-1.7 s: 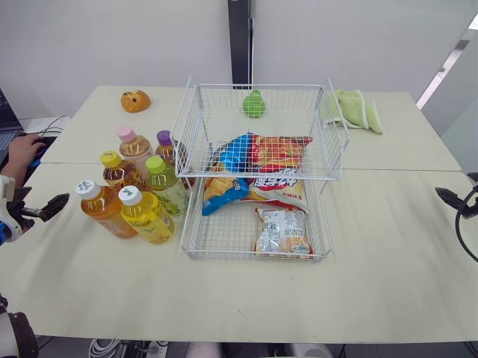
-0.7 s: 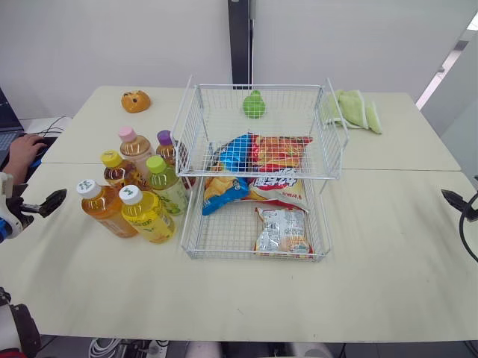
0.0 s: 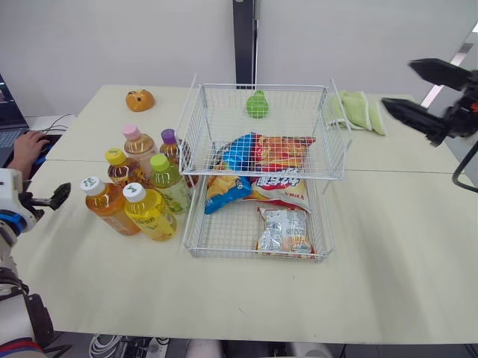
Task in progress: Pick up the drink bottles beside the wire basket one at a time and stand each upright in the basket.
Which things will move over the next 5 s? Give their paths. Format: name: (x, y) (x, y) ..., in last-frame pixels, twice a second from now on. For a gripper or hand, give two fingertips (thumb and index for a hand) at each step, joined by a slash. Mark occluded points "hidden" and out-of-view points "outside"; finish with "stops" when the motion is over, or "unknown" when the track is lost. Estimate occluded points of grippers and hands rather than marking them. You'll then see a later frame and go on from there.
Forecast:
orange drink bottle with white cap: (113, 208) (116, 205) (119, 202) (118, 202) (114, 204) (114, 203) (86, 183) (19, 134) (141, 48) (269, 51) (311, 76)
iced tea bottle with yellow cap: (130, 179) (133, 176) (136, 174) (135, 173) (132, 175) (133, 174) (134, 173) (135, 172) (138, 170) hidden hidden
peach drink bottle with pink cap: (143, 154) (147, 152) (150, 150) (149, 150) (145, 151) (146, 151) (147, 150) (149, 148) (151, 146) hidden hidden
yellow drink bottle with white cap: (151, 213) (153, 211) (156, 209) (155, 209) (152, 210) (153, 210) (154, 209) (155, 208) (158, 206) (159, 206) hidden
green drink bottle with green cap: (171, 185) (174, 183) (177, 182) (176, 181) (172, 183) (173, 182) (174, 181) (176, 180) (179, 179) (180, 178) hidden
dark drink bottle with purple cap: (179, 158) (182, 157) (185, 156) (184, 156) (181, 157) (182, 156) (183, 155) (184, 154) (187, 152) (188, 152) hidden
left gripper: (69, 183)/(71, 183) (42, 201)/(55, 202) (16, 220)/(40, 221) (24, 209)/(58, 211) (70, 170)/(108, 177) (86, 166)/(117, 173) (90, 172)/(112, 176) outside outside (314, 13)/(326, 31) (323, 15)/(342, 37)
right gripper: (409, 63)/(381, 100) (353, 90)/(337, 132) (297, 116)/(293, 165) (267, 138)/(272, 193) (277, 146)/(280, 206) (280, 142)/(279, 202) (276, 136)/(274, 192) (269, 135)/(267, 187) (297, 116)/(283, 162) (343, 105)/(314, 147) (371, 106)/(334, 147)
human hand: (19, 136)/(39, 132) (23, 134)/(43, 129) (26, 132)/(47, 126) (25, 132)/(46, 125) (19, 133)/(41, 127) (20, 133)/(41, 127) (21, 131)/(43, 125) (24, 127)/(45, 121) outside (30, 125)/(52, 119) (31, 126)/(53, 120)

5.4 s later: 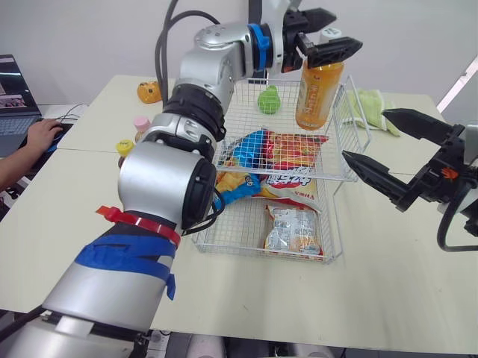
orange drink bottle with white cap: (320, 84) (308, 82) (312, 83) (311, 86) (309, 86) (309, 85) (310, 85) (312, 85) (315, 83) (318, 81) (320, 81)
iced tea bottle with yellow cap: (139, 170) hidden (137, 171) (138, 171) (137, 172) (135, 172) (134, 172) (113, 156) (142, 113) (216, 60) (269, 66)
left gripper: (336, 17)/(363, 44) (228, 0)/(255, 3) (44, 111)/(91, 115) (3, 209)/(53, 206) (49, 171)/(92, 171) (87, 150)/(119, 153) (116, 142)/(136, 147) (94, 118)/(110, 126) (128, 71)/(144, 78) (215, 20)/(229, 22) (277, 12)/(288, 23)
right gripper: (382, 113)/(342, 152) (350, 117)/(320, 163) (292, 118)/(282, 168) (268, 114)/(264, 164) (277, 112)/(270, 160) (291, 109)/(280, 157) (301, 107)/(288, 156) (304, 104)/(289, 152) (317, 99)/(297, 145) (338, 94)/(309, 138) (354, 97)/(320, 141)
human hand: (33, 126)/(55, 120) (22, 131)/(43, 125) (27, 129)/(48, 123) (29, 131)/(50, 125) (27, 132)/(48, 125) (26, 131)/(47, 125) (25, 131)/(46, 125) outside outside outside (30, 123)/(51, 116)

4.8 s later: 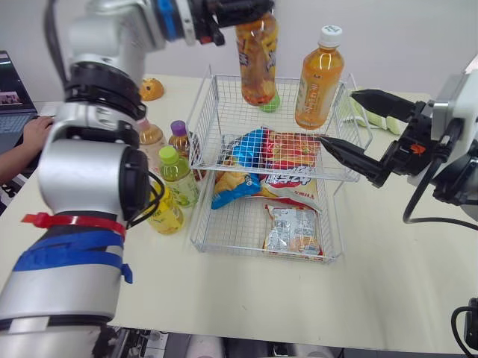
orange drink bottle with white cap: (320, 81) (321, 81) (319, 82) (305, 83) (304, 85) (308, 88) (308, 88) (309, 86) (308, 86) (311, 84) (311, 82)
iced tea bottle with yellow cap: (257, 54) (281, 78) (281, 79) (268, 80) (269, 82) (273, 85) (273, 85) (273, 84) (272, 83) (274, 81) (274, 80)
peach drink bottle with pink cap: (152, 145) hidden hidden (140, 150) (145, 149) (150, 149) (149, 149) (147, 149) (144, 148) (130, 143) (174, 106)
dark drink bottle with purple cap: (187, 151) (189, 151) (187, 152) (178, 154) stops
left gripper: (265, 0)/(275, 4) (290, 24)/(303, 42) (260, 25)/(282, 46) (90, 30)/(127, 46) (45, 88)/(88, 98) (32, 159)/(78, 163) (63, 145)/(102, 148) (120, 119)/(152, 125) (134, 116)/(149, 121) (115, 105)/(131, 111) (169, 61)/(184, 67)
right gripper: (350, 94)/(317, 137) (359, 102)/(324, 146) (355, 104)/(323, 149) (321, 98)/(300, 146) (286, 100)/(272, 148) (251, 103)/(242, 151) (252, 102)/(241, 150) (265, 102)/(249, 148) (271, 103)/(252, 147) (275, 100)/(255, 144) (301, 96)/(274, 138)
human hand: (28, 123)/(50, 116) (31, 122)/(52, 116) (29, 125)/(51, 118) (19, 133)/(40, 127) (21, 133)/(42, 127) (27, 132)/(49, 126) (25, 132)/(47, 126) (22, 131)/(43, 125) (21, 131)/(43, 125) (19, 128)/(41, 121) (20, 128)/(41, 121)

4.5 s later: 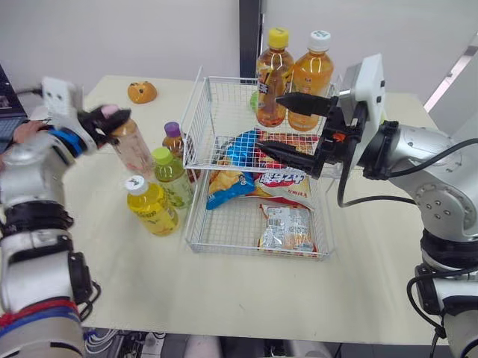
peach drink bottle with pink cap: (130, 143) (174, 106) (217, 69) (234, 60) (233, 70) (234, 76) (237, 80) stops
left gripper: (115, 105)/(131, 111) (169, 61)/(184, 67) (223, 18)/(236, 22) (215, 0)/(235, 3) (166, 0)/(198, 1) (116, 59)/(156, 60) (67, 156)/(112, 159) (37, 228)/(85, 233) (81, 197)/(125, 207) (121, 174)/(160, 187) (145, 169)/(169, 178)
right gripper: (275, 100)/(255, 144) (301, 96)/(274, 138) (327, 92)/(294, 132) (331, 93)/(297, 131) (321, 95)/(289, 134) (295, 105)/(271, 148) (259, 121)/(247, 170) (232, 133)/(228, 187) (235, 133)/(230, 186) (241, 131)/(233, 184) (249, 128)/(238, 180)

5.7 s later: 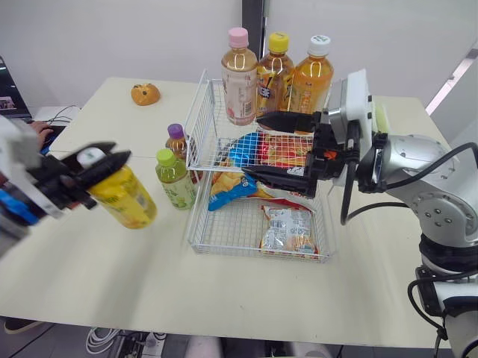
orange drink bottle with white cap: (311, 86) (319, 86) (322, 84) (321, 83) (322, 84) (320, 84) (312, 84) (314, 85) (316, 87) (312, 86) (311, 86)
iced tea bottle with yellow cap: (275, 83) (282, 83) (285, 81) (283, 80) (284, 81) (282, 81) (275, 82) (278, 84) (280, 85) (276, 84) (274, 84)
yellow drink bottle with white cap: (119, 192) (117, 104) (209, 67) (284, 88) (325, 110) (322, 109) (314, 108) (317, 109) (319, 110) (315, 109) (312, 109)
left gripper: (116, 144)/(131, 152) (111, 47)/(125, 51) (226, 4)/(234, 13) (322, 28)/(325, 45) (367, 63)/(371, 83) (336, 16)/(350, 56) (199, 27)/(222, 48) (90, 164)/(120, 178) (116, 160)/(150, 176) (155, 145)/(184, 159) (167, 147)/(184, 155)
right gripper: (255, 119)/(242, 169) (271, 105)/(252, 150) (306, 101)/(278, 141) (352, 114)/(315, 152) (399, 136)/(355, 173) (382, 129)/(343, 169) (327, 123)/(302, 171) (287, 132)/(276, 179) (292, 136)/(281, 186) (301, 137)/(287, 189) (300, 135)/(285, 186)
human hand: (24, 128)/(46, 122) (34, 122)/(56, 115) (30, 122)/(51, 116) (29, 123)/(51, 117) (34, 123)/(55, 117) (32, 124)/(54, 118) (27, 128)/(48, 122) (29, 128)/(51, 122) (33, 128)/(55, 122) (28, 129)/(50, 123) (26, 130)/(47, 123)

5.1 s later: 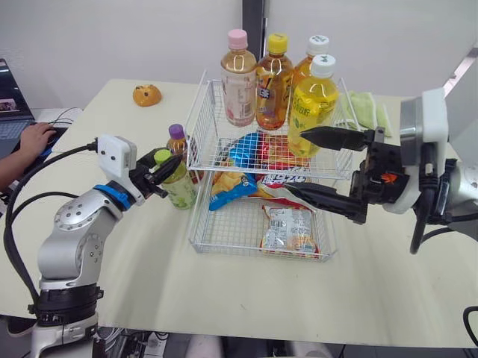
green drink bottle with green cap: (176, 180) (178, 110) (181, 40) (225, 46) (263, 85) (272, 105) stops
left gripper: (167, 148)/(182, 155) outside outside (252, 0)/(263, 0) (276, 34)/(284, 44) (265, 22)/(281, 30) (157, 69)/(188, 75) (77, 150)/(116, 160) (119, 153)/(154, 161) (165, 126)/(191, 135) (176, 124)/(192, 130)
right gripper: (300, 134)/(285, 185) (302, 126)/(284, 174) (305, 119)/(283, 163) (319, 119)/(293, 162) (330, 121)/(300, 164) (330, 122)/(300, 167) (306, 119)/(286, 169) (280, 117)/(270, 169) (285, 113)/(272, 164) (305, 110)/(285, 160) (312, 112)/(290, 163)

